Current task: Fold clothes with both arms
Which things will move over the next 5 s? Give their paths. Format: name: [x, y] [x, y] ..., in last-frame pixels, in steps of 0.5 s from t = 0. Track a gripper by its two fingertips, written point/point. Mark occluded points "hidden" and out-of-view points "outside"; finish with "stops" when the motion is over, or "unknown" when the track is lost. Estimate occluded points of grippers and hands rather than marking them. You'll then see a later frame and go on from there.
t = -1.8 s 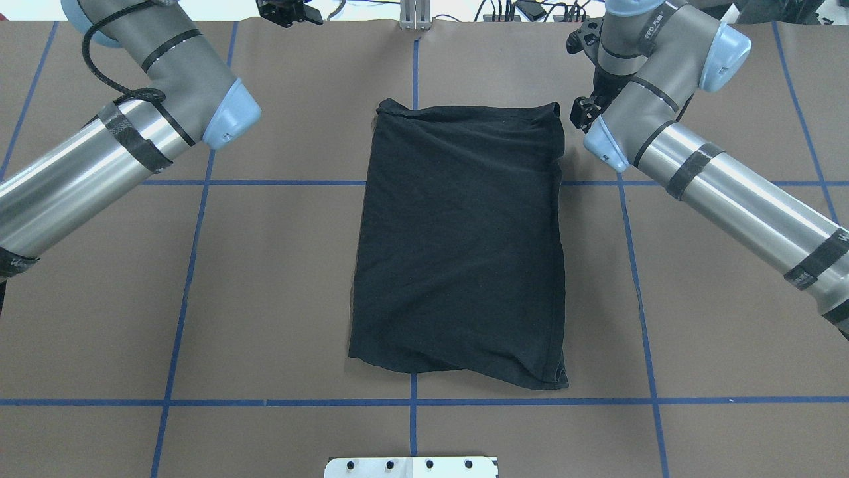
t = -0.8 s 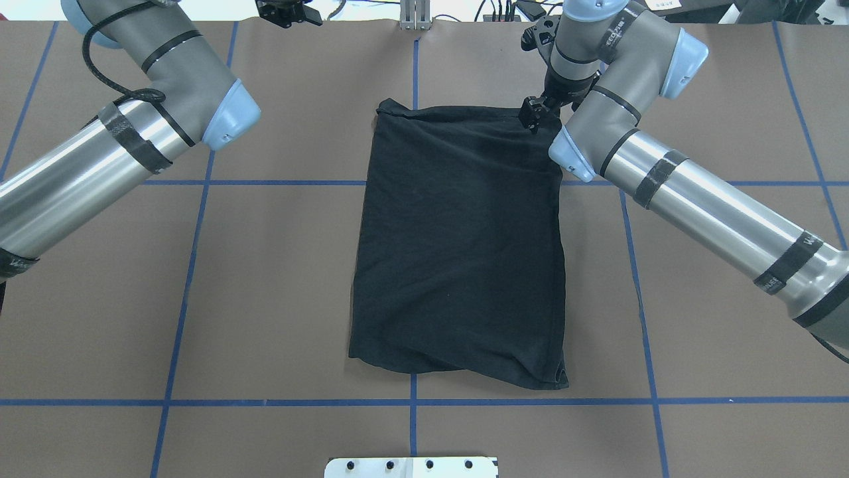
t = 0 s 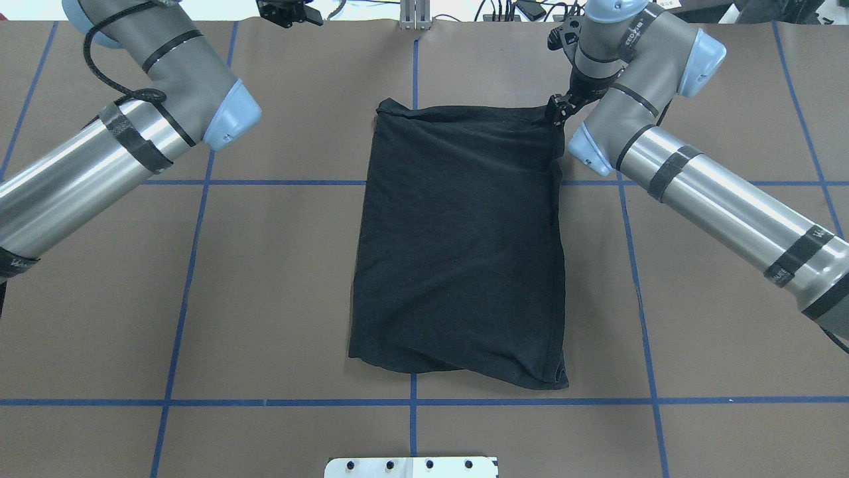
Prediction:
robot's left gripper: [321, 18]/outside [322, 18]/outside [322, 17]/outside [323, 16]/outside [324, 17]/outside [325, 18]/outside [329, 25]/outside [315, 125]/[355, 102] [302, 250]/[340, 227] [327, 334]/[366, 311] [341, 352]/[379, 331]
robot's right gripper: [560, 128]/[600, 111] [567, 126]/[607, 110] [545, 135]/[588, 122] [537, 179]/[582, 169] [558, 204]/[602, 194] [570, 213]/[615, 204] [558, 216]/[607, 208] [537, 218]/[590, 217] [549, 241]/[595, 246] [550, 253]/[593, 261] [547, 256]/[589, 264]

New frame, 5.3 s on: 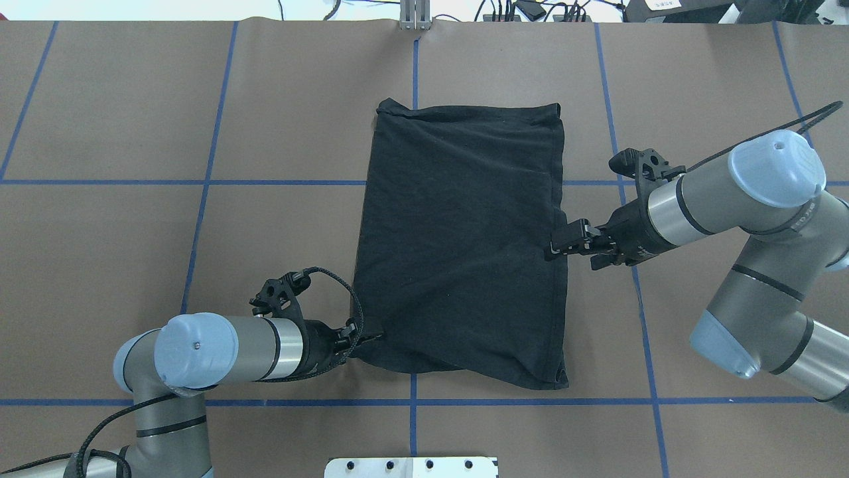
robot's left gripper: [346, 356]/[385, 334] [357, 364]/[394, 345] [358, 362]/[393, 343] [356, 356]/[391, 337] [356, 354]/[389, 336] [349, 356]/[388, 334] [347, 358]/[387, 337] [346, 357]/[385, 336] [349, 357]/[387, 337] [354, 356]/[391, 336] [374, 347]/[394, 335]

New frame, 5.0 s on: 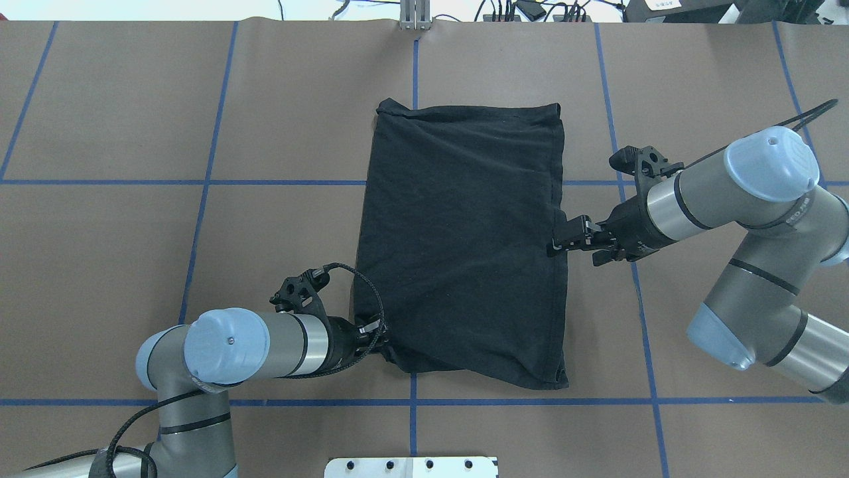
robot's left gripper: [374, 347]/[394, 335] [386, 325]/[388, 324] [385, 321]/[387, 320] [384, 324]/[386, 323] stops
robot's right gripper: [549, 252]/[591, 261] [547, 253]/[590, 264] [514, 287]/[557, 310] [513, 323]/[560, 350] [510, 338]/[559, 365] [515, 341]/[564, 366] [518, 345]/[566, 370] [519, 347]/[567, 371] [520, 348]/[565, 371] stops

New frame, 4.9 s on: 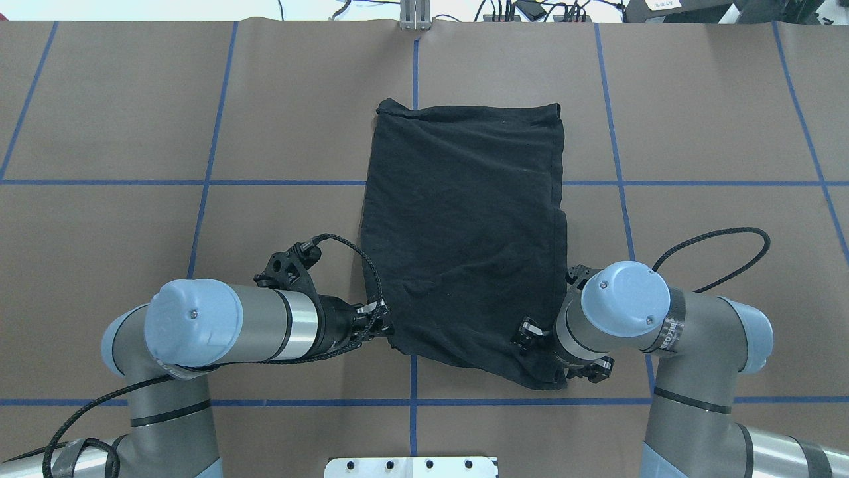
black garment: [467, 240] [467, 240] [467, 240] [466, 239] [465, 239] [462, 244] [464, 268] [463, 297] [461, 304] [463, 297] [466, 271]
robot's left gripper: [388, 327]/[390, 326] [389, 327]/[390, 326] [389, 327]/[390, 326] [389, 327]/[390, 326] [389, 323]/[390, 322] [382, 329]/[383, 328] [360, 346]/[361, 345] [346, 381]/[347, 380] [334, 408]/[335, 407] [345, 370]/[347, 369] [353, 257]/[355, 256]
robot's right gripper: [525, 351]/[568, 372] [524, 357]/[563, 376] [527, 361]/[558, 376] [534, 365]/[536, 366] [529, 358]/[531, 360] [530, 373]/[532, 374] [535, 413]/[537, 414] [553, 439]/[555, 440] [555, 448]/[558, 450] [563, 403]/[566, 404] [573, 345]/[575, 346]

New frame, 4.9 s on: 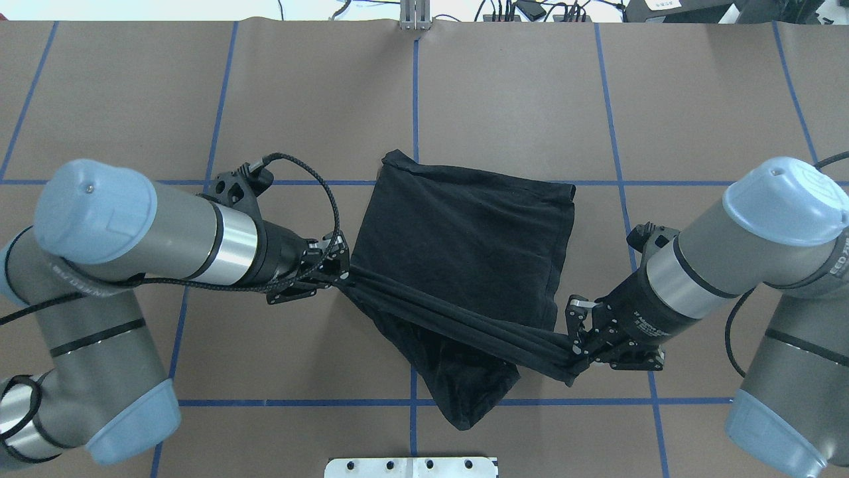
black garment: [466, 276] [464, 257] [452, 242] [455, 232] [458, 221] [460, 210] [470, 199] [479, 187] [489, 176] [490, 165] [492, 157]
robot's left gripper: [349, 283]/[350, 282] [360, 210]/[362, 209] [360, 163]/[362, 162] [391, 144]/[393, 143] [403, 129]/[404, 128] [414, 113]/[415, 112] [419, 104]/[420, 103] [418, 100]/[419, 99] [422, 92]/[423, 90] [428, 79]/[429, 77] [430, 69]/[431, 68]
robot's right gripper: [571, 363]/[573, 365] [567, 290]/[570, 291] [559, 237]/[562, 238] [549, 218]/[551, 219] [552, 204]/[554, 205] [556, 199]/[558, 200] [571, 186]/[573, 187] [596, 172]/[597, 173] [600, 150]/[602, 151] [591, 131]/[593, 132] [579, 112]/[581, 114]

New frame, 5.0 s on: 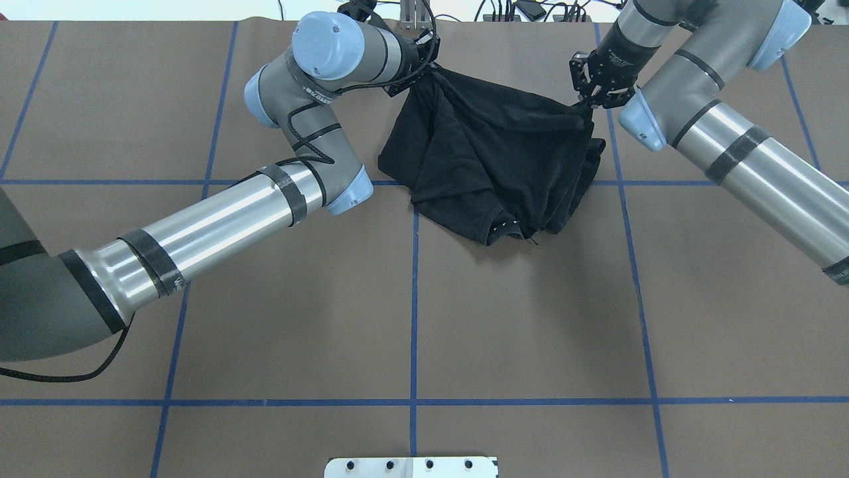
robot's left gripper: [430, 69]/[431, 68] [438, 58]/[439, 56] [417, 49]/[447, 13] [397, 40]/[435, 5] [340, 75]/[377, 44] [294, 102]/[330, 73] [288, 105]/[325, 77] [289, 106]/[325, 78] [289, 106]/[326, 78] [290, 105]/[327, 78] [297, 100]/[333, 71]
robot's right gripper: [579, 112]/[581, 114] [580, 105]/[583, 107] [562, 81]/[596, 101] [514, 62]/[560, 87] [458, 102]/[506, 119] [411, 166]/[458, 170] [396, 188]/[437, 180] [402, 187]/[436, 176] [411, 188]/[435, 179] [420, 183]/[426, 181] [422, 160]/[423, 160]

